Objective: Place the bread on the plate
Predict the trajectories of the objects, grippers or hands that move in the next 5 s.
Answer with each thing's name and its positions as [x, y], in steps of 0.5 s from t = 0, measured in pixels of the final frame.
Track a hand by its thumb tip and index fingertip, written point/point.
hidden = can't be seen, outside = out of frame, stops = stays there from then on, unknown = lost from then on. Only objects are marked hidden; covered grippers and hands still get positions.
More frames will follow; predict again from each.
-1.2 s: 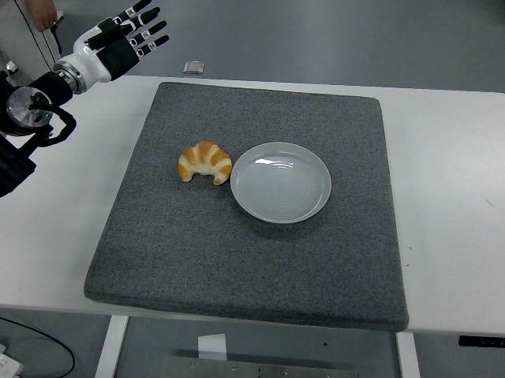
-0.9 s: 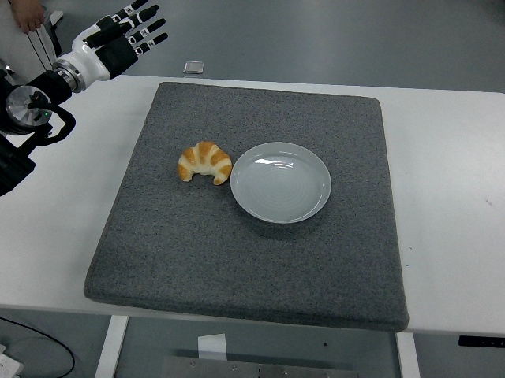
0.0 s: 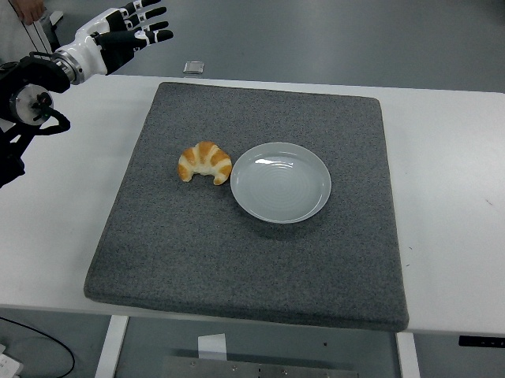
croissant: [205, 161] [205, 161] [205, 161] [205, 161] [205, 161] [205, 161] [205, 161] [206, 161] [208, 150] [224, 134] [245, 121]
white and black robot hand: [147, 43]/[161, 0] [205, 93]/[211, 38] [199, 148]/[221, 92] [201, 175]/[226, 123] [206, 181]/[231, 130] [208, 183]/[234, 132] [210, 183]/[235, 136] [211, 180]/[232, 149] [215, 165]/[233, 144] [229, 149]/[250, 129] [250, 136]/[273, 117]
human hand: [43, 13]/[38, 20] [33, 16]/[27, 24] [28, 19]/[22, 27] [26, 22]/[20, 30] stops

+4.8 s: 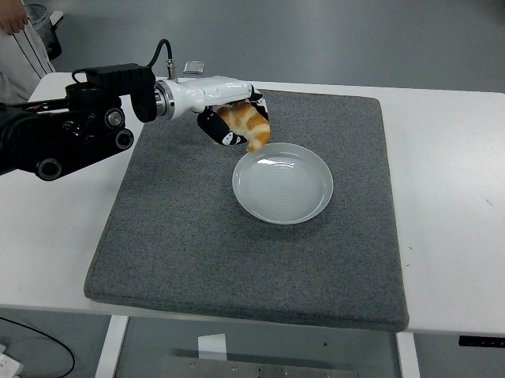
croissant: [241, 124] [252, 116] [260, 108] [279, 128] [280, 160] [281, 174] stops
white and black robot hand: [246, 140]/[268, 120] [256, 131]/[279, 112] [264, 124]/[289, 105] [283, 144]/[307, 125] [284, 174]/[306, 156] [282, 190]/[311, 163] [283, 195]/[321, 151] [281, 155]/[310, 96] [242, 86]/[252, 30] [181, 32]/[178, 0] [151, 15]/[146, 0]

